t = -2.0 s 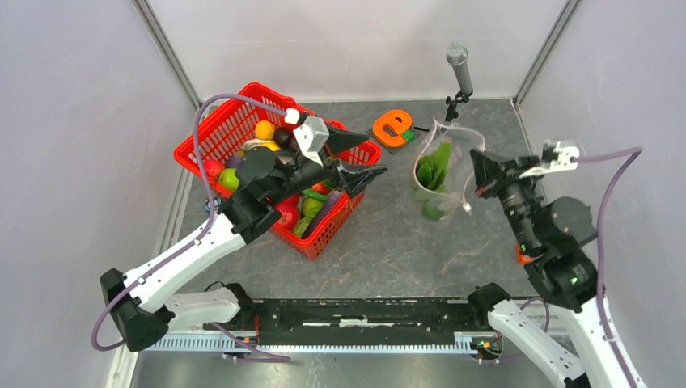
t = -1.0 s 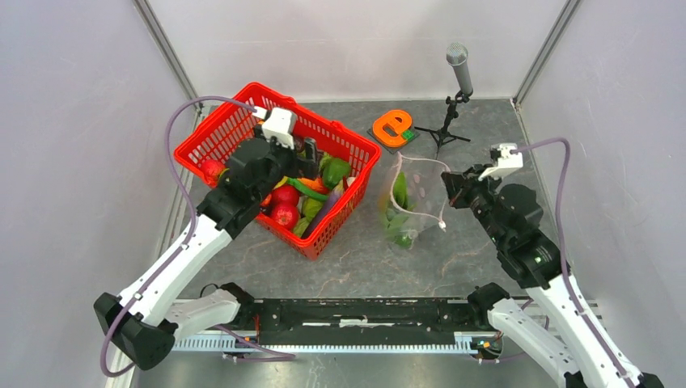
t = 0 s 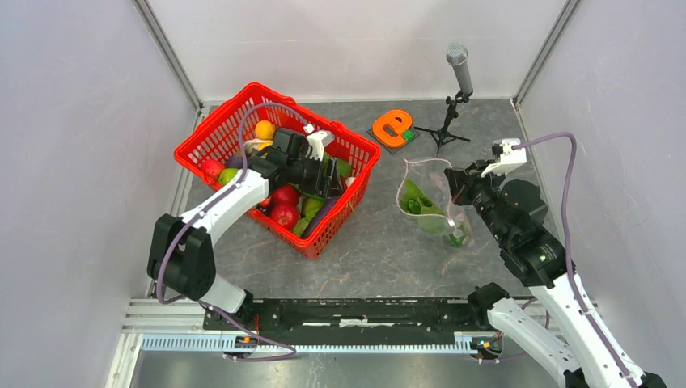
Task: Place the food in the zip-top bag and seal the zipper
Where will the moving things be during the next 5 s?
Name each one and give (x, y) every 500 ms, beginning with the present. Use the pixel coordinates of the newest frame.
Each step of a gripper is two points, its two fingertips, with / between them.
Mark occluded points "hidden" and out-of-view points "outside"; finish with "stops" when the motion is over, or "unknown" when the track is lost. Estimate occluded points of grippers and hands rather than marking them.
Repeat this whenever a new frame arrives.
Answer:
purple eggplant: (322, 213) (318, 212) (313, 197) (319, 169) (375, 181) (411, 174) (416, 185) (416, 186) (417, 188) (415, 190) (412, 192)
robot's left gripper: (326, 189)/(342, 194) (332, 189)/(338, 191) (321, 167)/(327, 170) (316, 136)/(321, 143) (371, 149)/(373, 159) (409, 147)/(412, 156) (416, 146)/(421, 155) (426, 167)/(433, 181) (426, 160)/(437, 181) (426, 164)/(435, 190) (434, 176)/(439, 190)
robot's right gripper: (448, 168)/(448, 168) (446, 168)/(446, 168) (444, 169)/(445, 169) (438, 170)/(439, 170) (428, 172)/(429, 172) (427, 172)/(427, 172) (430, 171)/(430, 171) (436, 168)/(436, 168) stops

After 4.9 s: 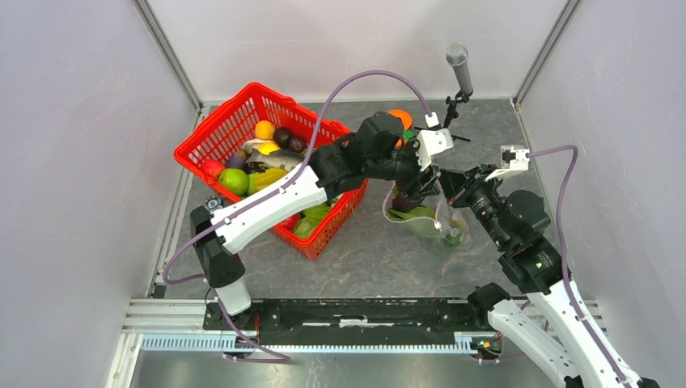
purple eggplant: (413, 192) (404, 195) (410, 194) (416, 192) (419, 193) (420, 197) (421, 197) (423, 187) (428, 180) (441, 194) (446, 206)
green leafy vegetable: (416, 217) (408, 217) (407, 217) (408, 218) (414, 218) (413, 220) (416, 220) (431, 211) (428, 212) stops
robot's left gripper: (434, 175)/(439, 192) (423, 181)/(426, 191) (422, 176)/(426, 186) (421, 174)/(426, 183) (422, 176)/(428, 184) (422, 180)/(428, 188) (422, 180)/(428, 188) (422, 170)/(428, 178) (425, 155)/(432, 162) (415, 155)/(436, 180) (397, 157)/(417, 174)
robot's right gripper: (438, 168)/(438, 168) (437, 168)/(437, 168) (438, 169)/(442, 169) (432, 187)/(447, 183) (425, 213)/(442, 208) (428, 213)/(440, 211) (436, 208)/(436, 208) (439, 187)/(439, 187) (444, 179)/(444, 179) stops

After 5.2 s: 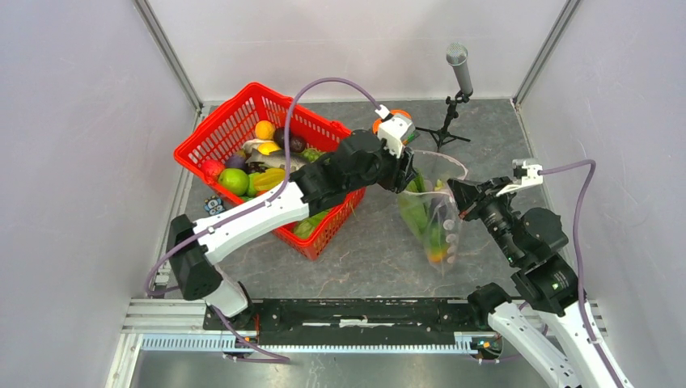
clear zip-top bag: (433, 206) (438, 208) (434, 208) (431, 205) (430, 202) (437, 195) (447, 185) (446, 200) (443, 201) stops
purple eggplant: (444, 209) (451, 214) (450, 211) (445, 206) (442, 200) (446, 191) (453, 181) (450, 193) (446, 191) stops
green leafy vegetable: (420, 208) (428, 204) (427, 200) (426, 197) (424, 194) (430, 188) (438, 180) (433, 194) (429, 196) stops
robot's left gripper: (403, 163)/(417, 173) (413, 178)/(413, 178) (411, 170)/(411, 170) (411, 163)/(411, 163) (411, 163)/(411, 163) (401, 152)/(422, 166) (327, 128)/(356, 138) (288, 149)/(315, 150) (281, 153)/(306, 151) (281, 157)/(305, 160) (284, 165)/(303, 175)
robot's right gripper: (450, 177)/(450, 177) (444, 183)/(445, 183) (447, 174)/(465, 169) (431, 170)/(451, 164) (438, 170)/(442, 169) (451, 163)/(451, 163) (474, 150)/(474, 150) (454, 160)/(454, 160) (447, 164)/(447, 164) (444, 165)/(444, 165) (441, 167)/(441, 167)

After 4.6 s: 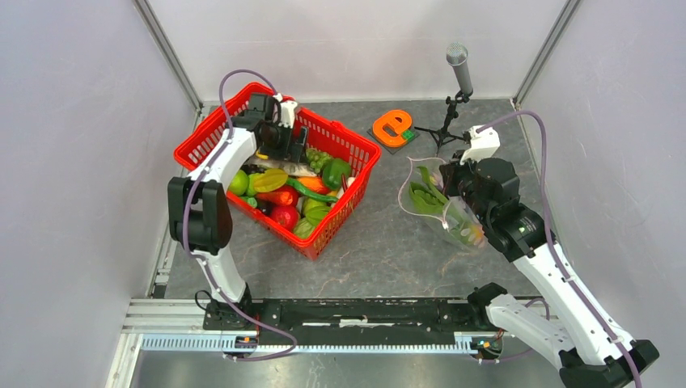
grey toy fish: (283, 164) (284, 165) (281, 162) (283, 152) (311, 147) (356, 162) (393, 182) (410, 191) (414, 192) hidden hidden
green leafy vegetable: (427, 196) (426, 197) (426, 198) (426, 198) (424, 199) (424, 201) (425, 203) (425, 206) (423, 206) (424, 209) (427, 210)
robot's left gripper: (281, 156)/(305, 162) (284, 165)/(303, 177) (287, 168)/(291, 172) (278, 148)/(284, 153) (304, 134)/(309, 139) (370, 163)/(374, 171) (391, 176)/(395, 184) (400, 182)/(404, 190) (400, 182)/(404, 190) (408, 191)/(411, 200) (413, 196)/(415, 204)
robot's right gripper: (443, 165)/(443, 165) (441, 167)/(441, 167) (441, 168)/(441, 168) (439, 168)/(439, 168) (436, 169)/(436, 169) (435, 168)/(435, 168) (434, 170)/(434, 170) (432, 174)/(432, 174) stops

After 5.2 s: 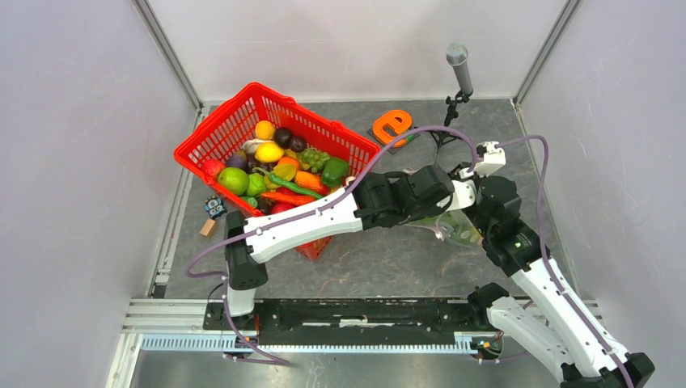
clear zip-top bag: (439, 210) (441, 210) (432, 202) (435, 203) (437, 205) (437, 205) (436, 204) (434, 201) (435, 198) (444, 196) (444, 199)
grey toy fish: hidden hidden (415, 208) (418, 214) (419, 215) (422, 210) (428, 197) (429, 195) (431, 196) (439, 196) hidden
robot's left gripper: (412, 191)/(416, 205) (412, 189)/(421, 216) (374, 158)/(398, 185) (389, 185)/(409, 204) (395, 203)/(406, 213) (404, 212)/(404, 212) (418, 191)/(418, 191) (425, 193)/(425, 193) (405, 177)/(427, 197) (328, 156)/(357, 167) (286, 163)/(315, 166)
robot's right gripper: (431, 175)/(431, 175) (432, 175)/(432, 175) (439, 164)/(439, 164) (439, 166)/(439, 166) (438, 169)/(438, 169) (438, 170)/(438, 170) (437, 169)/(437, 169) (433, 166)/(433, 166) (448, 163)/(448, 163) (471, 160)/(471, 160) (467, 163)/(467, 163)

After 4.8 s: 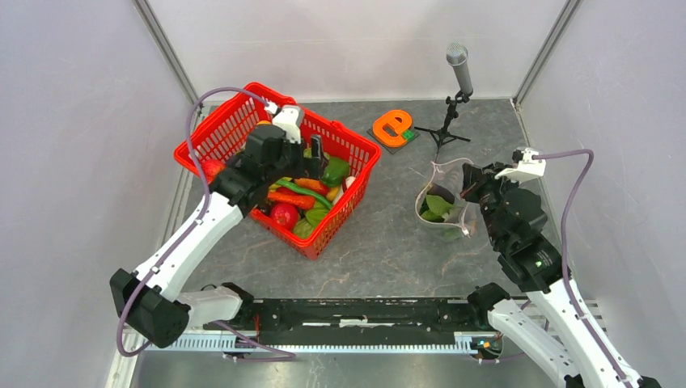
long green chili pepper: (297, 188) (297, 188) (297, 188) (297, 187) (300, 186) (301, 182) (298, 170) (303, 154) (355, 155) (395, 165) (414, 182)
robot's left gripper: (297, 157)/(326, 161) (284, 175)/(312, 180) (255, 161)/(285, 154) (257, 175)/(280, 159) (268, 169)/(278, 160) (271, 166)/(273, 164) (253, 144)/(255, 141) (242, 124)/(245, 122) (314, 118)/(317, 117) (367, 131)/(371, 131) (398, 156)/(402, 157)
robot's right gripper: (467, 163)/(467, 163) (464, 163)/(464, 163) (464, 163)/(464, 163) (463, 163)/(463, 163) (463, 164)/(463, 164) (463, 165)/(463, 165) (462, 166)/(462, 166) (457, 165)/(457, 165) (447, 164)/(447, 164) stops

